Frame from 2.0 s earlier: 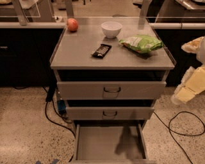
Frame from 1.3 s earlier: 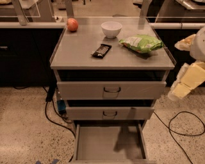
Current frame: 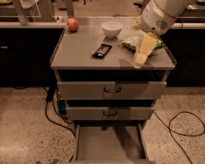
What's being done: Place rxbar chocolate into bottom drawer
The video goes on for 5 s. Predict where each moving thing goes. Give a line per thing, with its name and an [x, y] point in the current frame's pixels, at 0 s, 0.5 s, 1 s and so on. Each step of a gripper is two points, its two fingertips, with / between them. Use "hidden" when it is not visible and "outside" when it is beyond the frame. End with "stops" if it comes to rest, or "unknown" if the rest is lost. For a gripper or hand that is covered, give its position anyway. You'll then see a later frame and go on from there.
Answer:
robot gripper with yellow fingers: [137, 66]/[132, 27] [127, 62]/[122, 26] [120, 59]/[113, 25] [111, 56]/[102, 25] [102, 56]/[92, 27] [98, 57]/[89, 29] [104, 57]/[98, 31] [109, 56]/[103, 30] [107, 58]/[101, 32] [105, 61]/[99, 37] [105, 64]/[98, 43]

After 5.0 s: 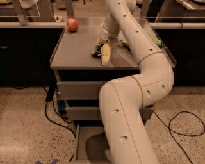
black rxbar chocolate bar: [102, 51] [102, 51] [102, 52] [102, 53] stops
robot gripper with yellow fingers: [105, 64]/[98, 43] [104, 63]/[97, 45] [103, 63]/[96, 48] [102, 62]/[97, 51] [102, 62]/[97, 53] stops

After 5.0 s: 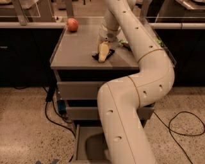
robot gripper with yellow fingers: [101, 61]/[97, 53] [101, 61]/[97, 53] [101, 61]/[97, 53] [101, 61]/[97, 53] [101, 61]/[97, 53] [101, 61]/[97, 53] [101, 61]/[97, 53] [102, 61]/[97, 50] [103, 63]/[97, 44] [103, 63]/[97, 39] [101, 62]/[95, 37]

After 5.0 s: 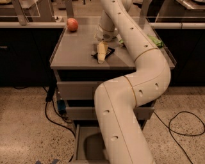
black rxbar chocolate bar: [103, 53] [103, 53] [103, 52] [103, 52] [103, 52] [103, 52] [103, 51] [96, 33] hidden hidden hidden
robot gripper with yellow fingers: [101, 62]/[95, 37] [100, 62]/[95, 45] [99, 61]/[95, 48] [99, 60]/[95, 50] [99, 60]/[95, 50] [98, 59]/[95, 49] [97, 55]/[94, 48] [91, 38]/[87, 29] outside outside outside

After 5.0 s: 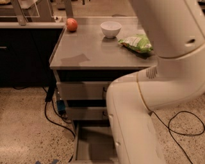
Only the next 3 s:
black rxbar chocolate bar: hidden [82, 9] [83, 25] [82, 28] [81, 29] [84, 58] [95, 145]
robot gripper with yellow fingers: outside [69, 15]/[66, 6] [74, 31]/[70, 22] [75, 34]/[70, 25] [75, 35]/[70, 26] [76, 36]/[69, 19] [82, 45]/[68, 4]

